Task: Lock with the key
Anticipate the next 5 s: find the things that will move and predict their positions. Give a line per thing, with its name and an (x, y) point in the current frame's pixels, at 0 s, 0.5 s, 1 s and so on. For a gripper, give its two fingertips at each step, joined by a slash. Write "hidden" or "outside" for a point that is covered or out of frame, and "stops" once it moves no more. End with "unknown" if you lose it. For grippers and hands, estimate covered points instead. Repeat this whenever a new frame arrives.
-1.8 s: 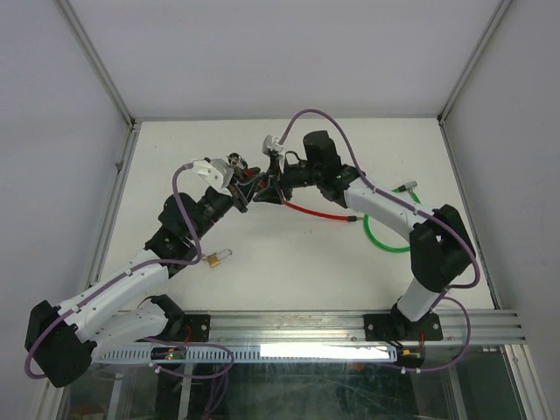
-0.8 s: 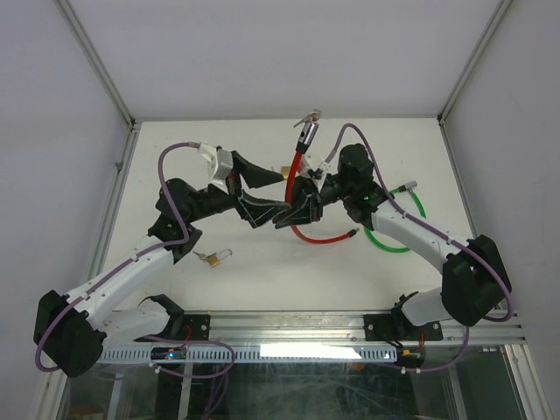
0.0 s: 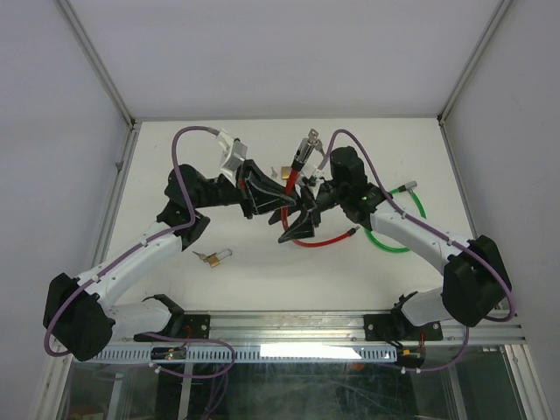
red cable lock: (299, 197) (295, 189) (297, 164) (296, 159) (298, 163) (300, 161) (301, 155) (299, 145) (288, 147) (281, 152) (283, 166)
robot's left gripper: (296, 197)/(296, 199) (294, 190)/(293, 193) (294, 138)/(296, 165) (264, 115)/(283, 136) (277, 122)/(291, 133) (281, 129)/(289, 134) (293, 118)/(295, 120) (298, 120)/(300, 122) (286, 116)/(288, 118) (291, 123)/(291, 123) (311, 127)/(311, 127)
robot's right gripper: (278, 239)/(269, 222) (282, 225)/(276, 210) (271, 196)/(270, 195) (270, 168)/(271, 167) (271, 174)/(272, 173) (270, 175)/(271, 174) (274, 165)/(275, 163) (277, 163)/(278, 161) (305, 174)/(313, 146) (334, 177)/(341, 136) (325, 154)/(320, 119)

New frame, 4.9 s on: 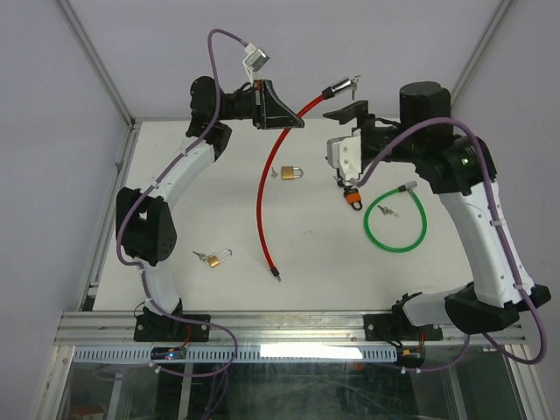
red cable lock: (282, 162) (290, 184) (294, 188) (293, 175) (308, 144) (302, 147) (286, 172) (287, 175) (288, 177) stops
robot's left gripper: (304, 123)/(304, 123) (329, 137)/(329, 137) (336, 144)/(335, 144) (283, 103)/(282, 110) (243, 97)/(258, 135) (275, 117)/(289, 157) (316, 141)/(320, 173) (312, 145)/(315, 175) (321, 165)/(318, 179) (319, 166)/(317, 178) (316, 168)/(315, 172)
robot's right gripper: (327, 155)/(324, 117) (335, 141)/(331, 120) (342, 129)/(341, 124) (352, 135)/(351, 131) (361, 130)/(362, 127) (348, 141)/(349, 138) (332, 166)/(333, 164) (327, 178)/(327, 177) (320, 186)/(321, 184) stops

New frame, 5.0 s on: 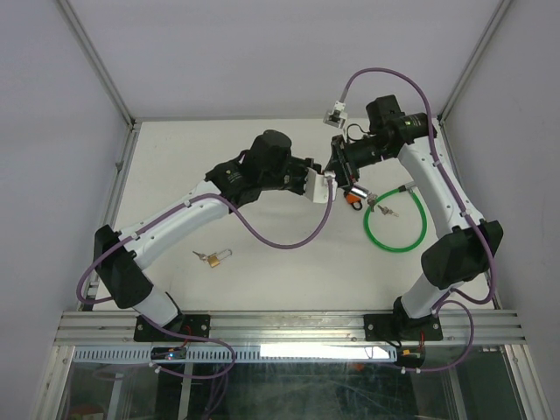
red cable lock: (289, 179) (276, 171) (268, 117) (265, 84) (272, 87) (278, 77) (271, 61) (278, 65) (284, 68) (287, 103) (290, 154)
robot's left gripper: (315, 168)/(315, 172) (298, 162)/(299, 166) (291, 118)/(292, 122) (292, 101)/(290, 104) (300, 107)/(299, 110) (309, 84)/(308, 88) (310, 61)/(309, 66) (319, 64)/(318, 68) (324, 69)/(322, 73) (290, 72)/(291, 76) (294, 146)/(295, 149)
robot's right gripper: (318, 188)/(318, 186) (362, 150)/(369, 129) (386, 149)/(392, 130) (336, 199)/(338, 175) (313, 221)/(315, 195) (299, 221)/(303, 198) (296, 213)/(303, 186) (282, 200)/(287, 173) (276, 186)/(277, 176) (303, 197)/(303, 195) (341, 211)/(341, 208)

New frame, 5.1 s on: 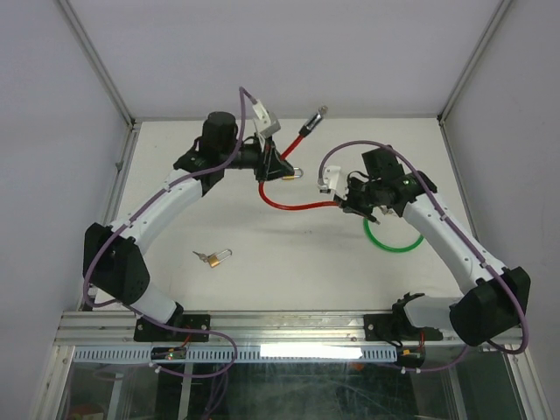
red cable lock: (291, 168) (289, 199) (287, 221) (288, 227) (288, 232) (289, 233) (290, 232) (294, 230) (298, 229) (302, 220) (301, 207)
robot's left gripper: (294, 170)/(295, 172) (298, 210)/(299, 212) (291, 222)/(293, 224) (291, 229)/(293, 230) (290, 231)/(292, 232) (291, 231)/(293, 232) (292, 230)/(294, 231) (295, 231)/(296, 231) (302, 230)/(303, 230) (305, 220)/(306, 221) (306, 202)/(306, 204)
robot's right gripper: (344, 208)/(345, 206) (335, 212)/(335, 209) (318, 229)/(317, 227) (314, 231)/(312, 225) (313, 230)/(312, 215) (317, 230)/(327, 224) (318, 227)/(331, 228) (326, 223)/(330, 224) (331, 219)/(331, 219) (334, 208)/(335, 208) (330, 196)/(331, 196)

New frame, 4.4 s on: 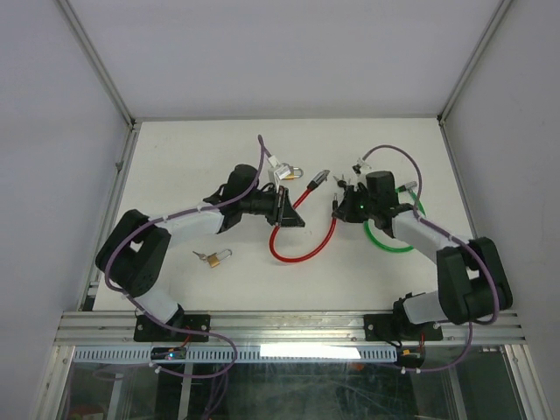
red cable lock: (303, 221) (301, 208) (299, 198) (299, 200) (300, 201) (298, 202) (291, 201) (286, 182) (282, 147) (298, 111) (314, 111)
robot's left gripper: (304, 223)/(305, 224) (308, 203)/(308, 205) (303, 203)/(303, 204) (299, 207)/(300, 209) (301, 213)/(302, 215) (302, 218)/(303, 220) (302, 220)/(303, 222) (302, 214)/(303, 216) (302, 163)/(303, 166) (320, 120)/(322, 123) (340, 125)/(340, 129)
robot's right gripper: (334, 214)/(335, 214) (331, 197)/(331, 196) (328, 196)/(328, 196) (322, 204)/(322, 204) (326, 198)/(326, 197) (326, 198)/(326, 197) (324, 198)/(324, 198) (321, 202)/(323, 200) (317, 213)/(326, 198) (307, 187)/(311, 206) (295, 165)/(294, 192)

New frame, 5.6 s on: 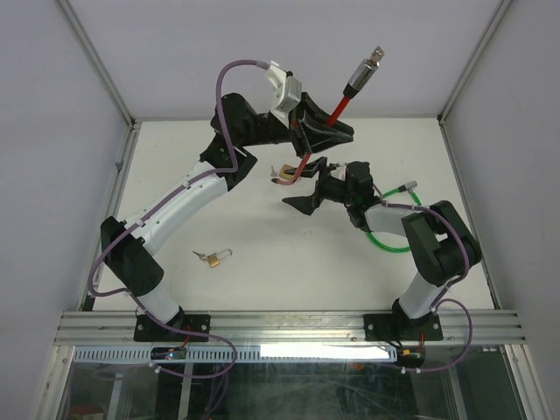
red cable lock: (332, 117) (319, 137) (306, 156) (305, 167) (304, 174) (303, 177) (303, 178) stops
robot's left gripper: (354, 133)/(354, 137) (360, 150)/(360, 154) (313, 175)/(314, 179) (289, 176)/(290, 178) (292, 187)/(293, 190) (288, 195)/(289, 197) (287, 196)/(288, 198) (287, 197)/(288, 199) (285, 201)/(286, 203) (285, 202)/(287, 205) (280, 200)/(282, 203)
robot's right gripper: (284, 172)/(283, 198) (287, 174)/(286, 180) (311, 162)/(312, 163) (324, 169)/(326, 167) (322, 181)/(324, 179) (321, 185)/(322, 183) (320, 187)/(321, 185) (320, 187)/(321, 185) (318, 191)/(320, 188) stops

